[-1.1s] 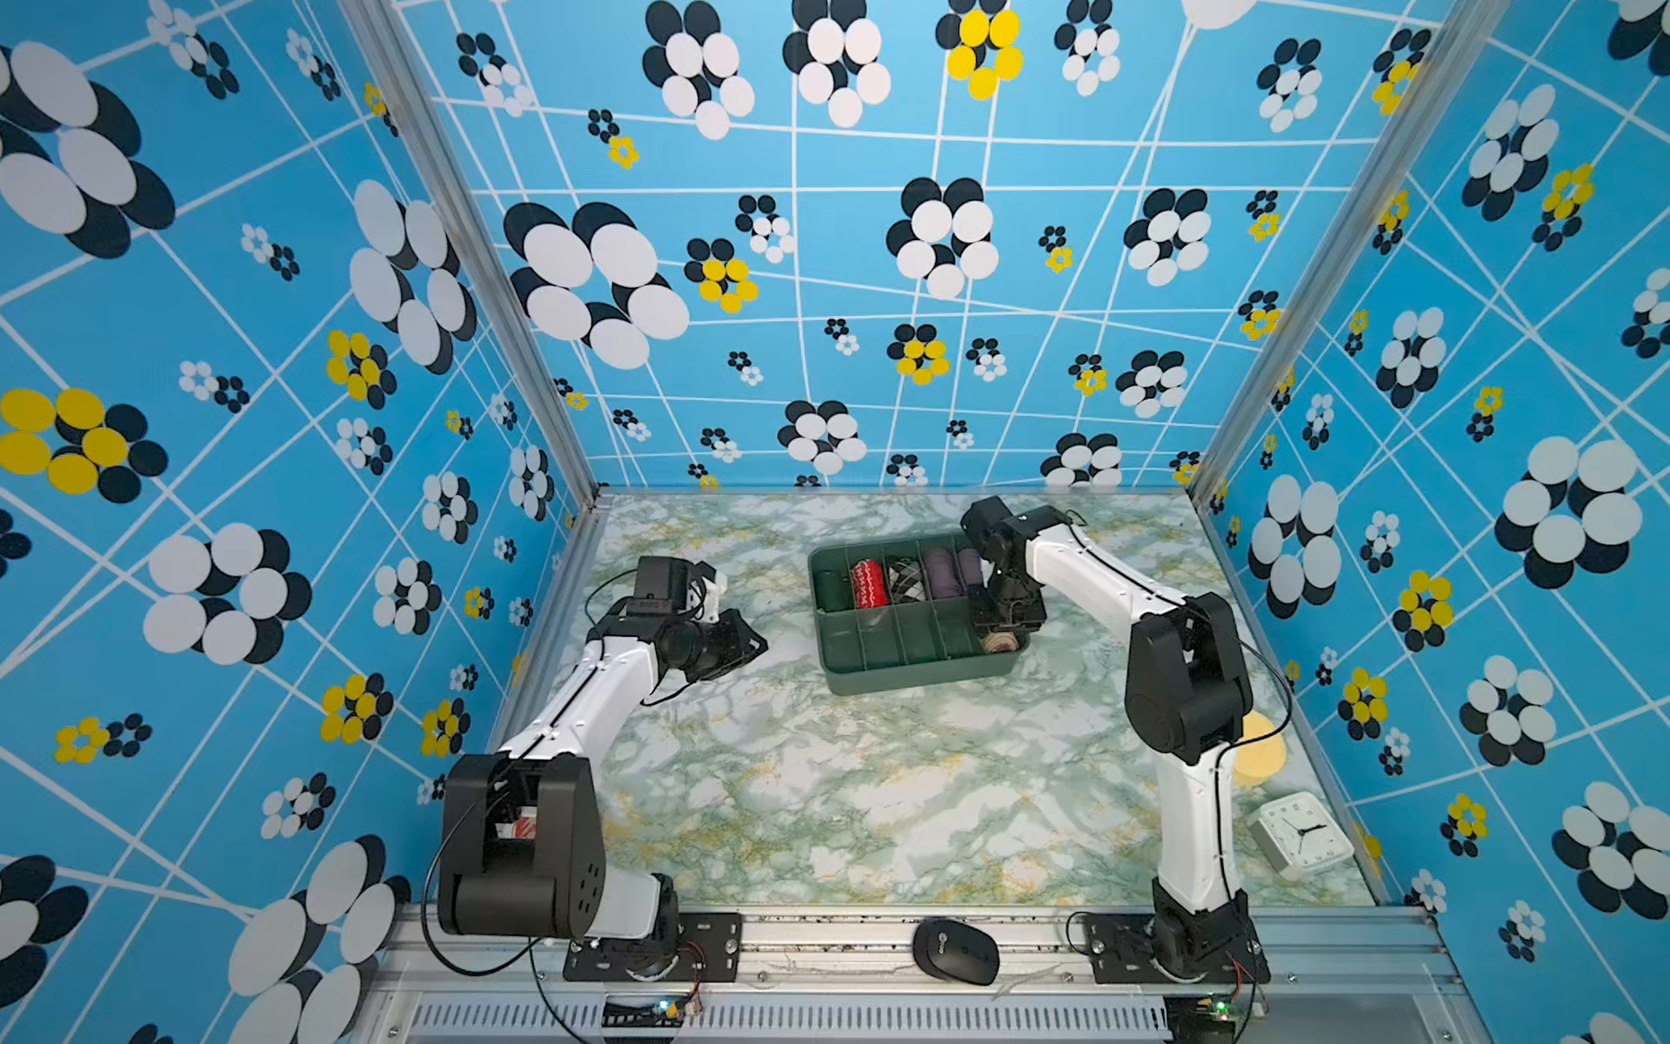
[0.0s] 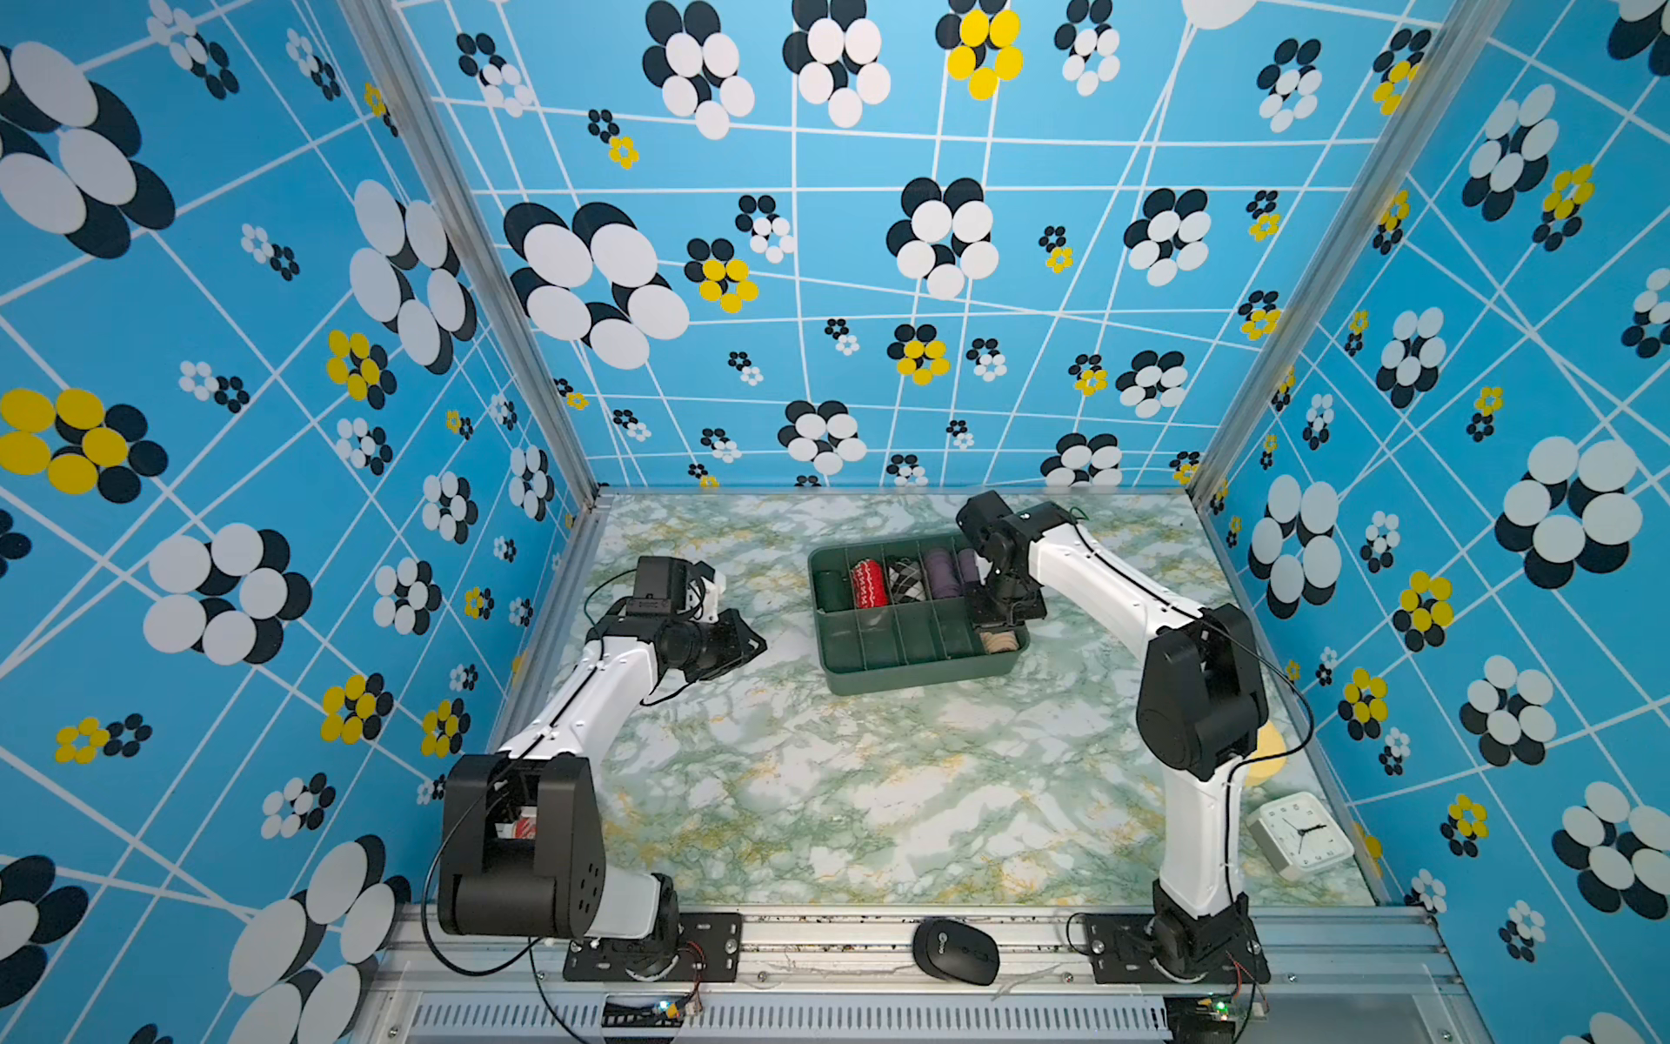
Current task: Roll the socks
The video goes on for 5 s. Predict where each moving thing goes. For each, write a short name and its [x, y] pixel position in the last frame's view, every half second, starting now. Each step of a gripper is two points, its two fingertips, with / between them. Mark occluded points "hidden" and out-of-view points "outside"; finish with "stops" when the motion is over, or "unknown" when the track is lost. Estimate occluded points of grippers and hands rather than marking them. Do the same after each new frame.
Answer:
robot's left gripper: [757, 649]/[765, 644] [756, 649]/[764, 644] [754, 648]/[763, 644] [751, 648]/[759, 644] [751, 648]/[759, 644] [750, 649]/[758, 644] [743, 644]/[752, 639] [733, 642]/[744, 637] [723, 639]/[737, 634] [707, 631]/[722, 627] [666, 618]/[707, 608]
robot's right gripper: [994, 629]/[995, 628] [996, 651]/[997, 650] [988, 637]/[989, 637] [980, 620]/[982, 619] [979, 617]/[980, 617] [974, 616]/[978, 616] [981, 560]/[994, 560] [1074, 594]/[1113, 603] [1126, 645]/[1171, 658] [1121, 634]/[1164, 645] [1106, 626]/[1169, 640]

